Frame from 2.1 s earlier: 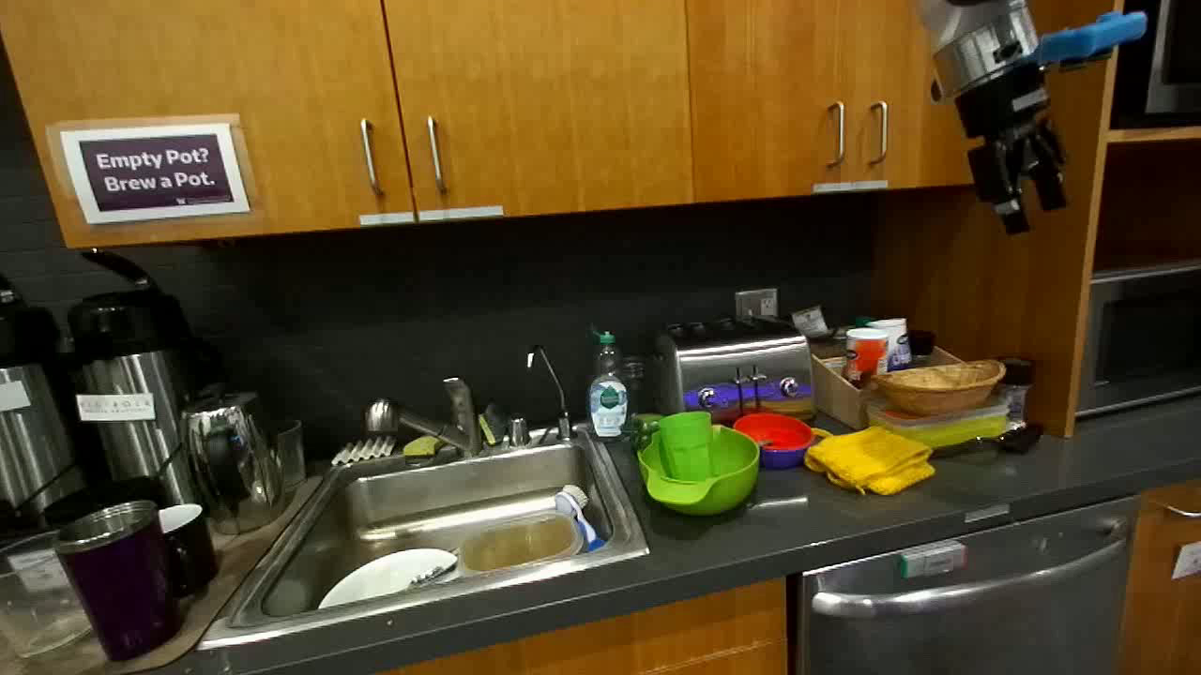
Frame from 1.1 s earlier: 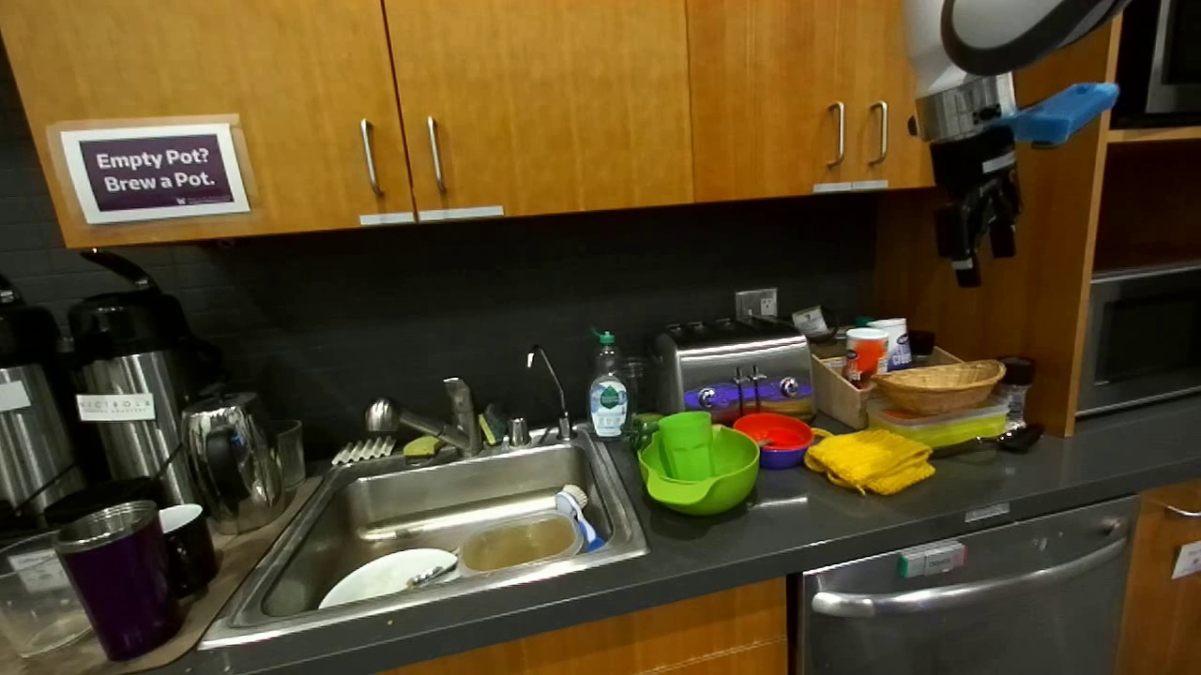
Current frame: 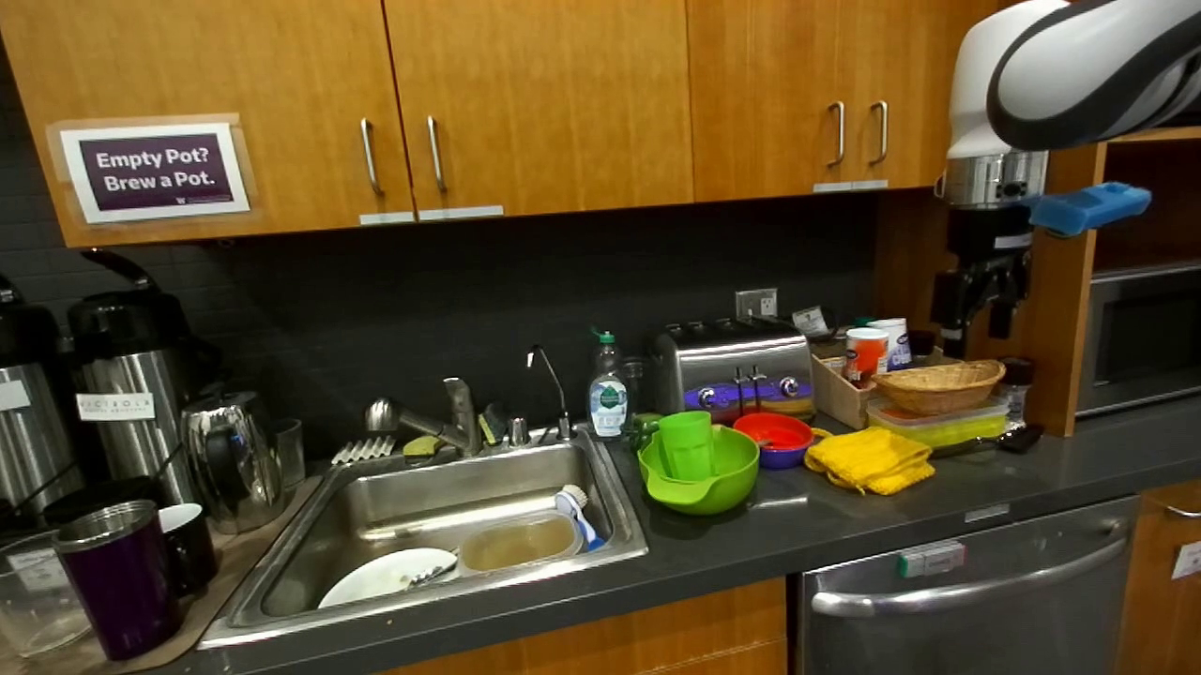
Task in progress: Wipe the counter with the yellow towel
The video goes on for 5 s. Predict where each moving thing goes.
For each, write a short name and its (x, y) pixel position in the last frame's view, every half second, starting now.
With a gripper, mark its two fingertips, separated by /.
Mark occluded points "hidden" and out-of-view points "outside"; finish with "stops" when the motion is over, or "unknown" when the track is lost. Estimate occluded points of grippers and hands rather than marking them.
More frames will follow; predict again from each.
gripper: (995, 338)/(955, 357) (949, 318)/(913, 332) (907, 335)/(870, 342) (891, 384)/(855, 388) (907, 422)/(871, 426) (909, 424)/(872, 429) (913, 421)/(876, 423) (905, 428)/(870, 424) (887, 448)/(854, 445) (877, 447)/(848, 458) (867, 444)/(841, 460)

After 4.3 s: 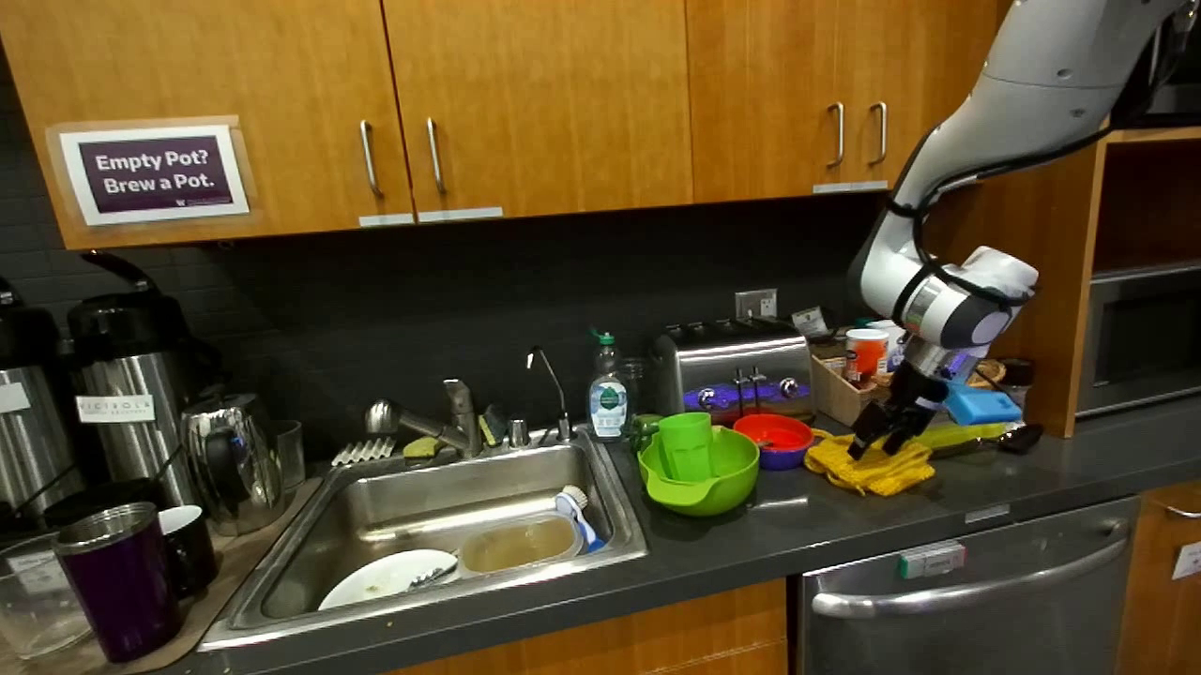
gripper: (885, 453)/(854, 457) (866, 445)/(839, 460) (875, 437)/(851, 456) (887, 442)/(863, 460) (884, 452)/(858, 466) (895, 451)/(868, 464) (891, 463)/(862, 473) (882, 465)/(859, 472) (870, 467)/(862, 469) (868, 470)/(863, 472) (872, 485)/(866, 486)

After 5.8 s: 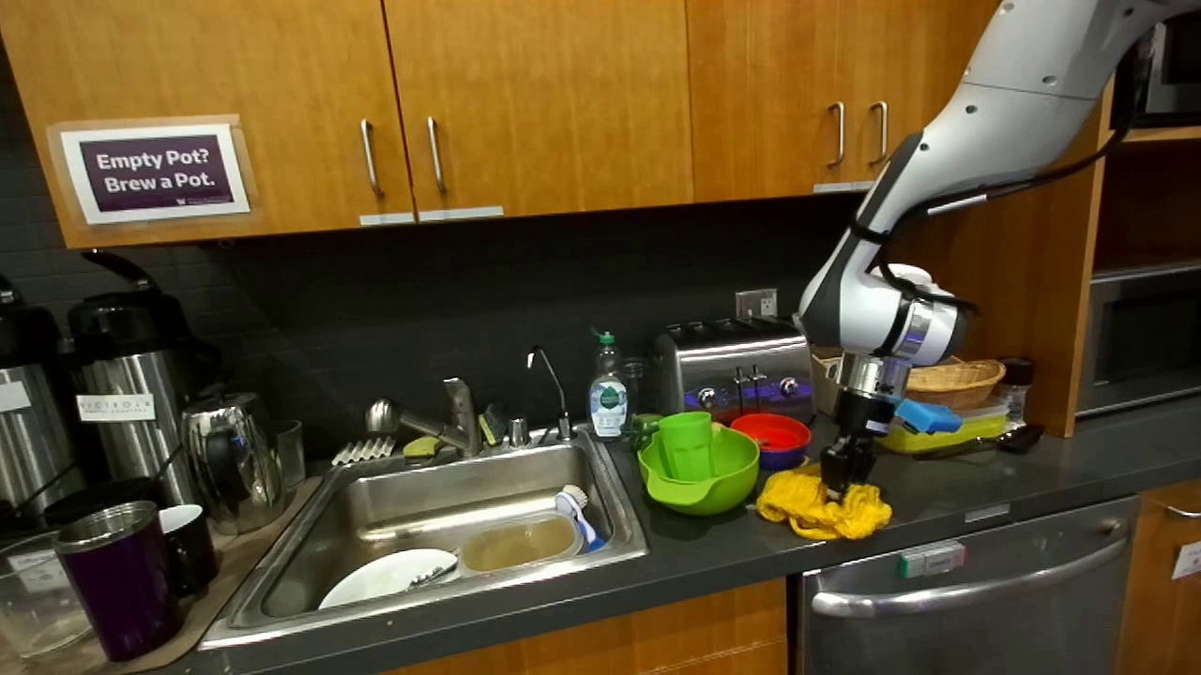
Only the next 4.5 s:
yellow towel: (822, 502) (838, 495) (875, 484) (899, 480) (880, 484) (839, 491) (824, 493) (845, 487) (879, 481) (897, 478)
gripper: (837, 514)/(832, 515) (849, 507)/(844, 508) (888, 494)/(882, 494) (922, 489)/(915, 489) (897, 493)/(890, 493) (847, 502)/(841, 503) (833, 506)/(827, 506) (861, 497)/(855, 496) (904, 489)/(897, 488) (911, 489)/(904, 488)

